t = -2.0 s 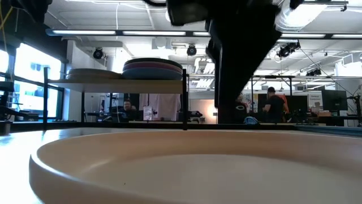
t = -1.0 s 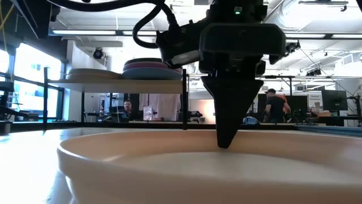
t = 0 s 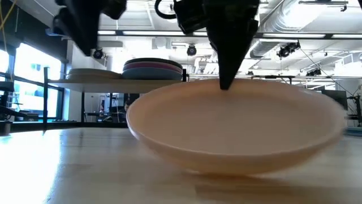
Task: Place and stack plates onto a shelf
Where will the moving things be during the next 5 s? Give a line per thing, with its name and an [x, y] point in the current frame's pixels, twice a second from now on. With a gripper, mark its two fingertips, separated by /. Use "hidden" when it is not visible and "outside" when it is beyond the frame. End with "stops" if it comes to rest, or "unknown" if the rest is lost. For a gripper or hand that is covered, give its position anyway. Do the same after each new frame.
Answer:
beige plate: [236, 127] [204, 87] [196, 78] [192, 65] [188, 53] [185, 42] [178, 45] [159, 44] [138, 21] [117, 24] [106, 45]
robot's left gripper: [88, 55]/[93, 49] [128, 54]/[134, 47] [144, 54]/[150, 47] [146, 57]/[152, 50] [151, 55]/[157, 48] [154, 52]/[154, 52] [152, 55]/[153, 55] [131, 55]/[131, 55] [112, 29]/[112, 29] [92, 18]/[92, 18] [84, 38]/[85, 38]
robot's right gripper: [225, 90]/[225, 90] [215, 65]/[215, 65] [211, 62]/[211, 62] [206, 54]/[206, 54] [204, 47]/[204, 47] [204, 46]/[204, 46] [202, 48]/[203, 50] [204, 44]/[207, 49] [208, 45]/[209, 50] stops

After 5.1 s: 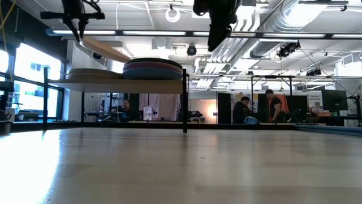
beige plate: [104, 50] [97, 58] [96, 60] [96, 63] [95, 70] stops
robot's left gripper: [82, 42]/[82, 42] [72, 50]/[72, 50] [73, 54]/[73, 54] [74, 57]/[75, 57] [71, 56]/[76, 57] [73, 61]/[79, 61] [69, 66]/[74, 66] [74, 48]/[78, 46] [87, 33]/[89, 28] [88, 39]/[87, 34] [101, 57]/[99, 53]
robot's right gripper: [209, 46]/[210, 51] [210, 47]/[211, 51] [210, 47]/[211, 51] [210, 47]/[211, 51] [210, 47]/[211, 51] [211, 47]/[212, 51] [212, 47]/[212, 51] [224, 47]/[224, 52] [199, 32]/[201, 38] [207, 57]/[211, 62] [240, 61]/[241, 67]

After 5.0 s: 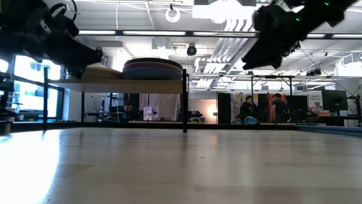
robot's left gripper: [101, 57]/[99, 53] [99, 72]/[97, 68] [101, 83]/[100, 80] [101, 84]/[101, 82] [101, 70]/[100, 67] [96, 49]/[94, 45] stops
robot's right gripper: [240, 61]/[241, 67] [267, 75]/[266, 81] [275, 86]/[272, 90] [277, 90]/[274, 95] [278, 90]/[275, 94] [279, 54]/[275, 62] [280, 49]/[276, 57] stops

